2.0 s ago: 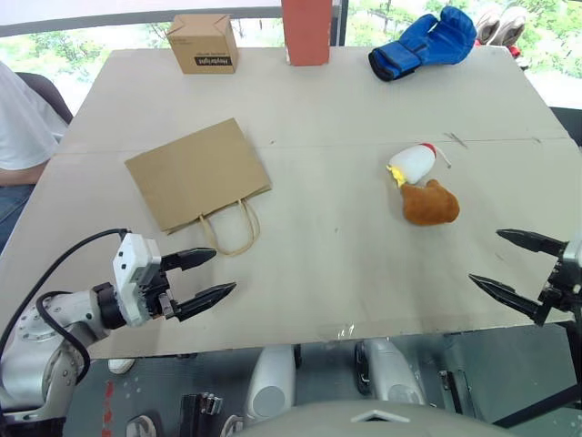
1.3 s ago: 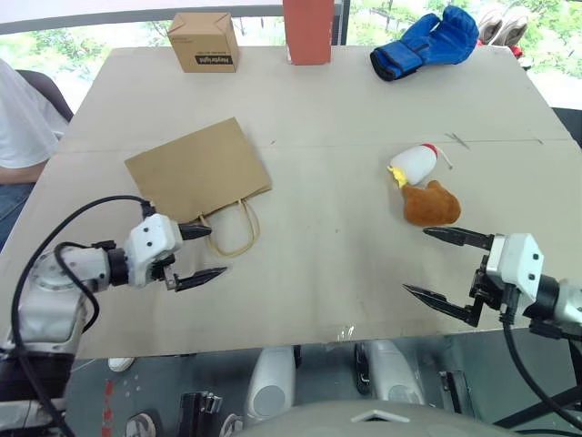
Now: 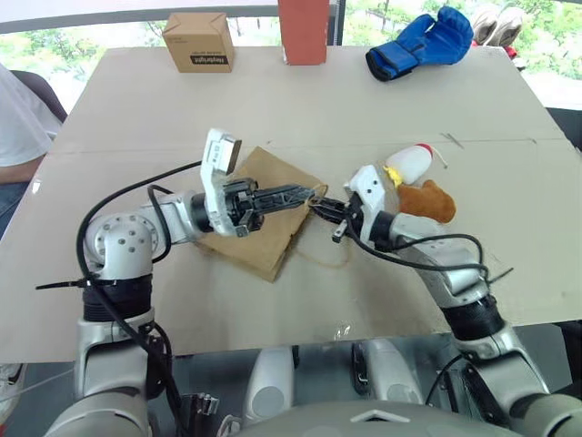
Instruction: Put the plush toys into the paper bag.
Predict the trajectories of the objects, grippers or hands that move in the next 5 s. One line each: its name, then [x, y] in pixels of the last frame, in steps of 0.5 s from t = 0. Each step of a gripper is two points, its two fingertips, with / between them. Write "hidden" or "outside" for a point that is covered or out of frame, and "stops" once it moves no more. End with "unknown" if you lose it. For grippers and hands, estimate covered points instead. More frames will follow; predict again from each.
brown paper bag: [262, 213] [235, 228] [265, 238] [279, 213] [295, 182] [307, 166] [300, 157] [298, 159] [298, 171] [272, 184] [260, 190]
brown plush bear: [426, 203] [426, 203] [426, 203] [426, 203] [426, 203] [426, 203] [426, 203] [412, 201] [333, 181] [308, 191] [297, 197]
left gripper: [315, 189]/[316, 193] [326, 170]/[327, 175] [316, 166]/[317, 170] [314, 138]/[316, 143] [309, 105]/[311, 110] [302, 108]/[304, 114] [302, 107]/[303, 113] [309, 101]/[311, 107] [316, 96]/[318, 102] [300, 117]/[302, 123] [282, 125]/[284, 131]
right gripper: [310, 199]/[307, 204] [292, 203]/[289, 208] [336, 208]/[333, 212] [324, 200]/[318, 206] [310, 190]/[301, 198] [316, 189]/[301, 202] [380, 165]/[350, 193] [418, 190]/[406, 203] [346, 177]/[335, 185] [322, 180]/[303, 203] [353, 160]/[324, 188]

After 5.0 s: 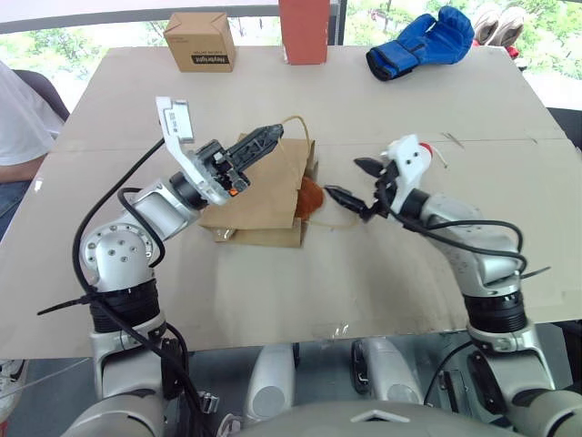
brown paper bag: [260, 190] [257, 189] [258, 189] [264, 193] [269, 193] [283, 186] [296, 178] [296, 173] [291, 169] [286, 165] [290, 163]
brown plush bear: [297, 197] [296, 195] [296, 195] hidden [303, 195] [313, 180] [323, 165] [318, 152] [306, 144] [294, 136] [304, 134]
left gripper: [282, 125]/[284, 131] [284, 116]/[286, 123] [290, 117]/[292, 123] [301, 126]/[302, 132] [293, 133]/[295, 139] [268, 131]/[271, 137] [244, 128]/[248, 135] [223, 115]/[227, 122] [210, 82]/[215, 89] [197, 49]/[202, 56] [214, 61]/[222, 70]
right gripper: [353, 160]/[324, 188] [411, 151]/[393, 162] [382, 166]/[369, 176] [325, 180]/[316, 201] [301, 189]/[293, 224] [330, 193]/[316, 215] [358, 196]/[340, 207] [364, 169]/[346, 174] [354, 121]/[340, 126] [343, 72]/[334, 78] [339, 85]/[332, 91]

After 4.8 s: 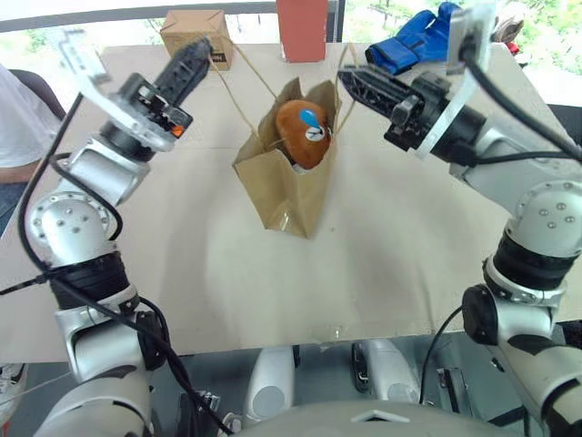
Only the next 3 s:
brown paper bag: [288, 163] [293, 164] [297, 164] [298, 162] [310, 159] [328, 170] [334, 178]
brown plush bear: [303, 134] [305, 135] [308, 135] [307, 133] [319, 127] [347, 147] [359, 161]
left gripper: [206, 38]/[211, 46] [228, 95]/[239, 107] [250, 152]/[266, 169] [263, 175]/[291, 196] [273, 159]/[294, 170] [284, 158]/[295, 172] [284, 147]/[295, 178]
right gripper: [345, 66]/[337, 73] [330, 112]/[324, 118] [315, 157]/[310, 164] [301, 184]/[298, 190] [329, 188]/[323, 198] [407, 195]/[382, 227] [446, 197]/[410, 239]

